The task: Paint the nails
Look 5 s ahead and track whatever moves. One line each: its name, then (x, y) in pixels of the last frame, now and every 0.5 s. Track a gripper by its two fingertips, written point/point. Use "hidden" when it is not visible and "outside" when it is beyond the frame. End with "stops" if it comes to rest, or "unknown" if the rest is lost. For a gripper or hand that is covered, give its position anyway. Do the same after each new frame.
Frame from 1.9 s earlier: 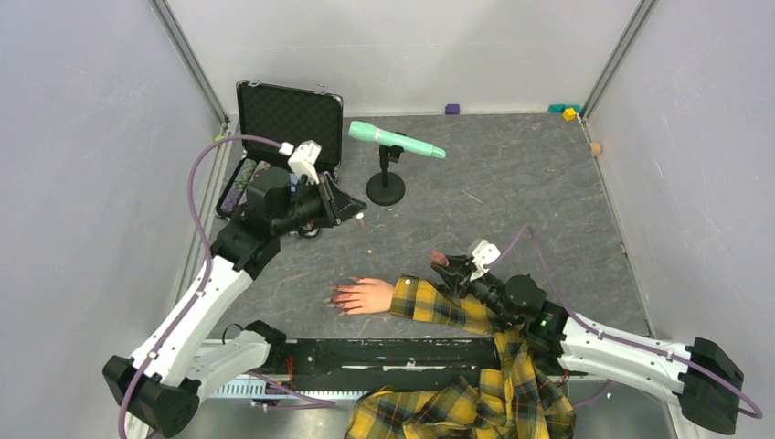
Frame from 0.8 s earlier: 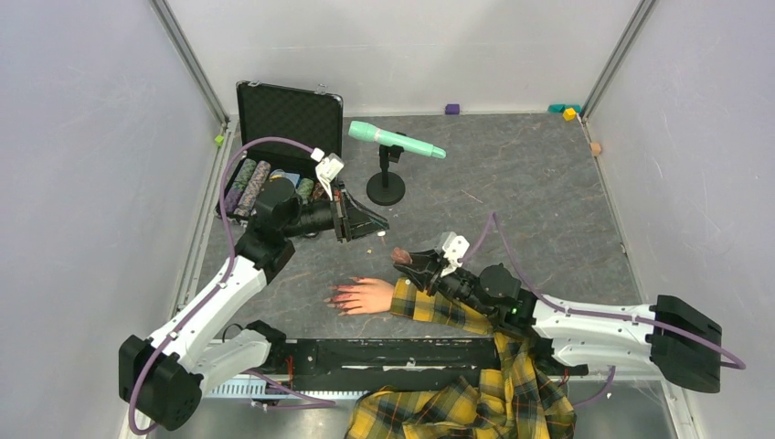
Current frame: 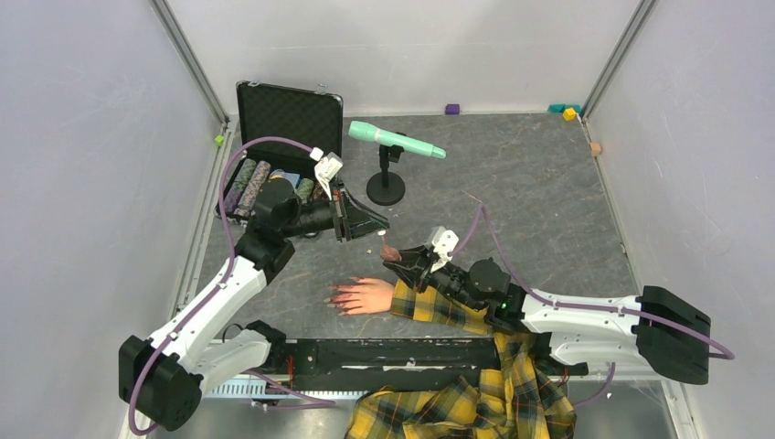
pink nail polish bottle: (390, 253) (389, 252) (389, 250) (388, 245) (385, 240) (380, 237) (379, 244) (379, 249) (388, 242) (391, 232) (397, 216)
white polish cap with brush: (381, 232) (381, 232) (381, 232) (381, 232) (380, 230) (377, 227) (377, 232) (377, 234) (383, 230) (389, 218) (394, 202)
robot's left gripper: (388, 221)/(388, 222) (388, 221)/(388, 223) (388, 221)/(388, 223) (388, 221)/(389, 223) (387, 221)/(388, 223) (383, 217)/(384, 219) (385, 226)/(385, 228) (387, 231)/(387, 236) (386, 228)/(387, 253) (370, 214)/(380, 243) (353, 157)/(377, 173)
robot's right gripper: (384, 260)/(388, 253) (383, 259)/(388, 252) (383, 256)/(387, 249) (381, 251)/(386, 245) (378, 245)/(383, 239) (373, 241)/(377, 235) (372, 251)/(375, 243) (373, 256)/(375, 249) (378, 249)/(380, 241) (383, 237)/(387, 230) (389, 213)/(395, 208)

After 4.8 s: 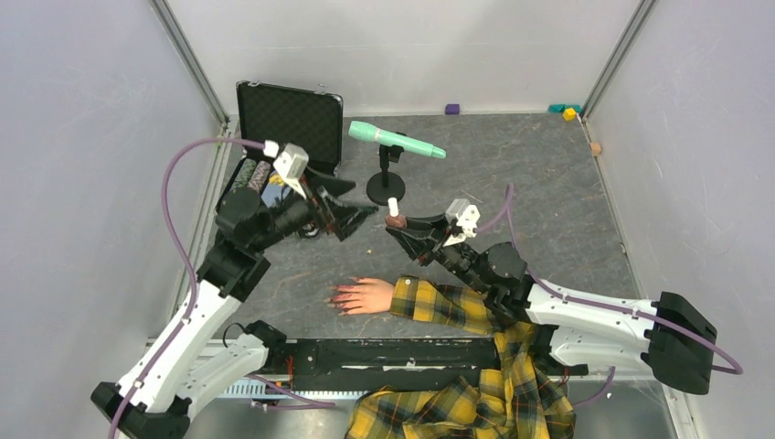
pink nail polish bottle: (396, 221) (398, 204) (390, 208) (392, 210) (394, 211) (402, 218) (408, 238) (410, 246) (417, 231) (408, 225) (400, 223)
white polish cap with brush: (394, 207) (396, 191) (385, 198) (388, 199) (390, 200) (399, 207) (405, 223) (406, 231) (415, 215) (404, 211) (394, 210)
robot's left gripper: (356, 183)/(376, 204) (361, 162)/(385, 173) (380, 178)/(396, 185) (391, 190)/(396, 192) (398, 192)/(399, 193) (409, 201)/(410, 202) (417, 222)/(417, 225) (418, 234)/(418, 236) (409, 221)/(409, 258) (384, 194)/(402, 220) (376, 187)/(396, 201)
robot's right gripper: (388, 224)/(394, 218) (391, 208)/(398, 203) (384, 212)/(390, 208) (383, 213)/(390, 208) (388, 213)/(395, 208) (395, 220)/(400, 215) (401, 240)/(403, 234) (406, 250)/(407, 242) (414, 231)/(416, 224) (405, 223)/(410, 217) (397, 224)/(404, 219)

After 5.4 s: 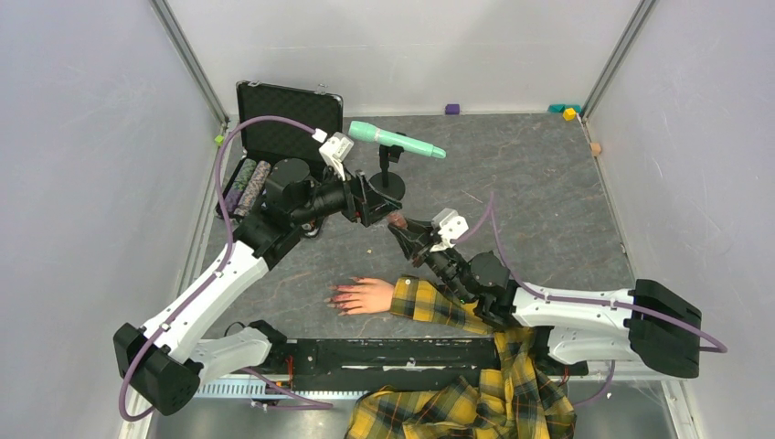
pink nail polish bottle: (396, 219) (395, 219) (396, 219) (401, 221) (405, 230) (405, 233) (404, 226) (403, 219) (403, 218) (402, 219) (385, 219)
robot's left gripper: (383, 193)/(400, 203) (391, 199)/(398, 203) (397, 204)/(399, 205) (402, 203)/(404, 205) (411, 214)/(412, 217) (411, 228)/(410, 232) (410, 233)/(407, 247) (390, 203)/(398, 232) (368, 184)/(383, 211) (368, 180)/(384, 201) (372, 187)/(389, 197)
robot's right gripper: (390, 223)/(397, 217) (389, 223)/(396, 217) (391, 222)/(398, 217) (395, 221)/(402, 217) (400, 232)/(406, 226) (398, 246)/(400, 238) (394, 250)/(396, 242) (393, 224)/(398, 217) (404, 216)/(410, 210) (398, 222)/(404, 216) (380, 220)/(387, 215)

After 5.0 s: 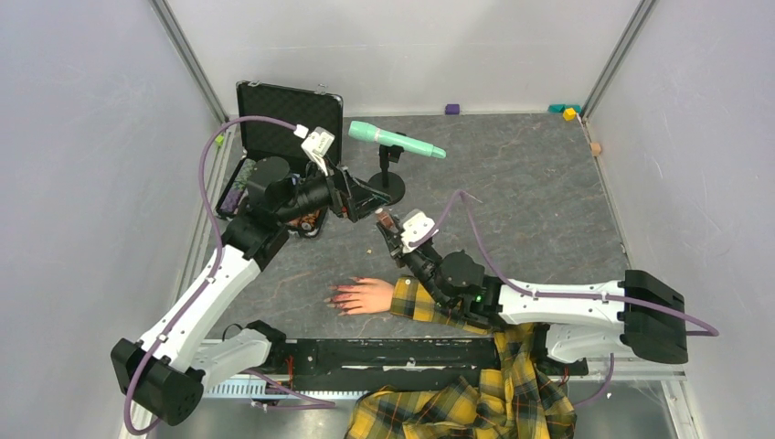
pink nail polish bottle: (385, 219) (386, 219) (384, 219) (388, 219) (391, 219) (393, 228) (394, 240) (397, 243) (405, 230) (404, 224) (391, 227)
white polish cap with brush: (378, 209) (379, 207) (378, 207) (382, 207) (387, 208) (390, 217) (392, 227) (396, 230) (405, 217) (402, 211) (384, 213)
robot's left gripper: (372, 185)/(389, 196) (375, 189)/(386, 195) (383, 196)/(387, 198) (390, 198)/(391, 199) (399, 198)/(400, 199) (407, 223)/(407, 224) (406, 247)/(405, 249) (405, 235)/(401, 272) (393, 224)/(399, 259) (375, 197)/(393, 220) (380, 199)/(396, 215)
robot's right gripper: (380, 220)/(387, 215) (381, 219)/(388, 214) (381, 219)/(388, 214) (382, 219)/(390, 215) (386, 219)/(392, 214) (385, 241)/(387, 234) (385, 263)/(385, 254) (393, 245)/(394, 236) (402, 230)/(405, 222) (392, 232)/(398, 226) (382, 228)/(388, 222)

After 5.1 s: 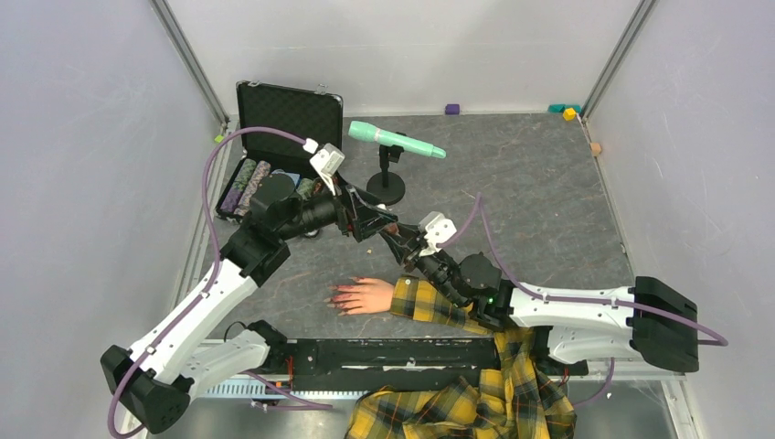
pink nail polish bottle: (390, 227) (388, 227) (388, 235) (389, 244) (390, 251) (392, 250) (405, 234) (414, 221) (413, 213) (404, 216) (405, 215)
white polish cap with brush: (383, 213) (381, 216) (384, 223) (387, 231) (389, 238) (389, 236) (398, 220) (408, 208) (407, 202) (398, 205) (400, 205)
robot's left gripper: (381, 199)/(397, 215) (391, 206)/(397, 212) (396, 210)/(398, 212) (402, 220)/(403, 222) (401, 240)/(401, 243) (401, 236)/(401, 243) (387, 206)/(399, 237) (396, 180)/(410, 207) (395, 182)/(414, 194) (396, 191)/(411, 197) (403, 195)/(410, 197)
robot's right gripper: (381, 228)/(387, 222) (379, 229)/(386, 223) (381, 229)/(387, 223) (384, 238)/(387, 231) (386, 256)/(386, 249) (386, 255)/(386, 247) (398, 239)/(400, 231) (410, 222)/(414, 215) (404, 222)/(410, 216) stops

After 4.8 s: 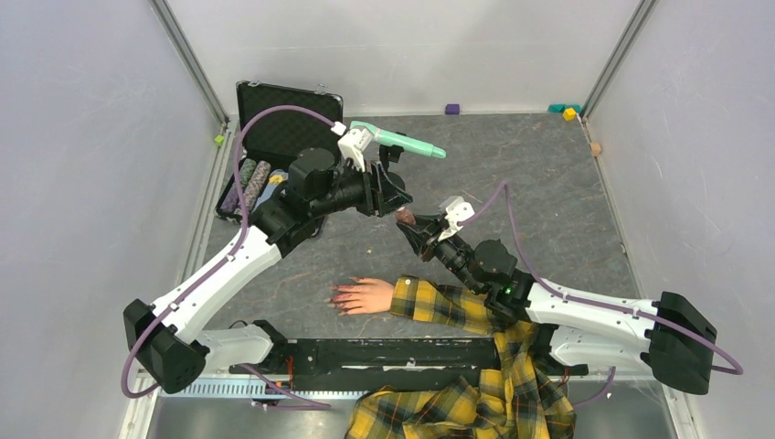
pink nail polish bottle: (404, 216) (407, 215) (409, 220) (406, 235) (406, 243) (411, 241) (415, 223) (416, 216) (413, 216) (413, 216) (424, 219)
white polish cap with brush: (398, 205) (403, 204) (405, 209) (403, 222) (401, 230) (404, 229) (408, 210) (409, 205) (406, 205) (408, 205) (420, 208)
robot's left gripper: (400, 193)/(411, 197) (409, 201)/(412, 201) (415, 203)/(417, 205) (413, 225)/(413, 228) (413, 245)/(412, 250) (410, 220)/(415, 254) (402, 188)/(417, 220) (400, 184)/(424, 201) (403, 192)/(422, 203) (417, 200)/(419, 202) (431, 205)/(432, 207)
robot's right gripper: (400, 220)/(406, 215) (401, 219)/(408, 214) (403, 221)/(409, 216) (399, 241)/(401, 233) (397, 260)/(398, 251) (404, 248)/(406, 239) (408, 224)/(413, 218) (409, 219)/(415, 213) (405, 219)/(411, 213) (406, 218)/(412, 213) (416, 221)/(422, 216)

